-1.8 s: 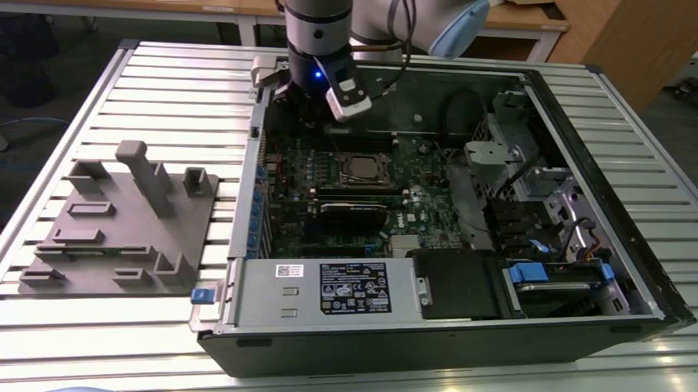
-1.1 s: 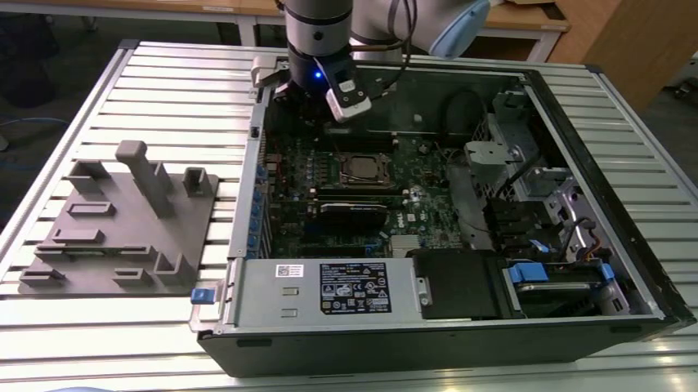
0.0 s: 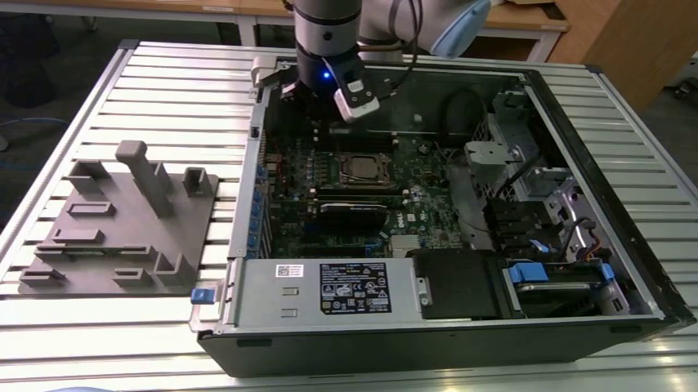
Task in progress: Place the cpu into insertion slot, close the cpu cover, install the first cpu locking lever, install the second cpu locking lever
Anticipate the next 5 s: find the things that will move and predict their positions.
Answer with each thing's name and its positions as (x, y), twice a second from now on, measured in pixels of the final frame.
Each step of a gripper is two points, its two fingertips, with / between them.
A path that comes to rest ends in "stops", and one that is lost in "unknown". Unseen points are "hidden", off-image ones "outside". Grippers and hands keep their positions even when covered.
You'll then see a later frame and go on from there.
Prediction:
metal CPU locking lever: (334, 144) (338, 142) (346, 143) stops
gripper: (325, 135)/(325, 135) (334, 135)/(333, 135) (341, 136)/(341, 136) (343, 136)/(343, 136) (345, 136)/(345, 136) (349, 137)/(349, 137) (354, 137)/(353, 137) (355, 138)/(354, 138) stops

